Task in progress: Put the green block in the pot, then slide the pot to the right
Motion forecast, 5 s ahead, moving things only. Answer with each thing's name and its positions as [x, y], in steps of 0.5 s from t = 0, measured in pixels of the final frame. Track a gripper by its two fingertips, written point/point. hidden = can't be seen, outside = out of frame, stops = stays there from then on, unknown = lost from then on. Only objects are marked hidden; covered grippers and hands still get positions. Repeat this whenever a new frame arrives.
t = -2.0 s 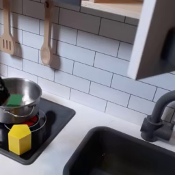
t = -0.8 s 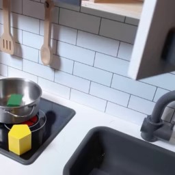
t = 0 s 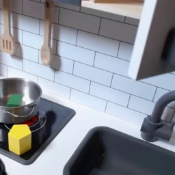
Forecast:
gripper: outside outside outside outside outside outside outside outside/[18, 150] outside/[20, 123] outside/[7, 104] outside

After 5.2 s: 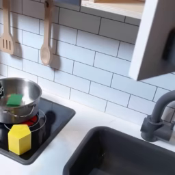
stainless steel pot: [14, 100] [14, 100] [14, 100] [14, 100] [14, 101] [15, 102] [18, 104] [21, 108] [27, 113] [30, 115] [30, 115]
green block: [15, 102] [15, 102] [15, 102] [15, 102] [15, 102] [16, 103] [18, 106] [21, 109] [28, 115] [32, 118] [32, 118]
yellow pentagonal block: [20, 139] [20, 139] [20, 139] [20, 139] [20, 139] [20, 139] [20, 139] [20, 142] [22, 147] [23, 148] [23, 148]
gripper: outside outside/[8, 94] [0, 90]/[20, 96] [5, 89]/[24, 94] [6, 87]/[25, 92] [13, 98]/[32, 103] [16, 100]/[35, 105] [18, 105]/[38, 110] [26, 110]/[46, 116] [32, 106]/[52, 113] [31, 106]/[51, 113]

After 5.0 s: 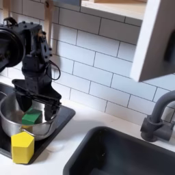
gripper: [31, 106]/[51, 113] [30, 111]/[51, 118] [31, 109]/[51, 117] [32, 107]/[52, 115] [32, 107]/[52, 115] [32, 107]/[52, 115] [27, 95]/[48, 104] [20, 93]/[42, 102] [1, 130]/[25, 144] outside/[20, 158] outside/[20, 158]

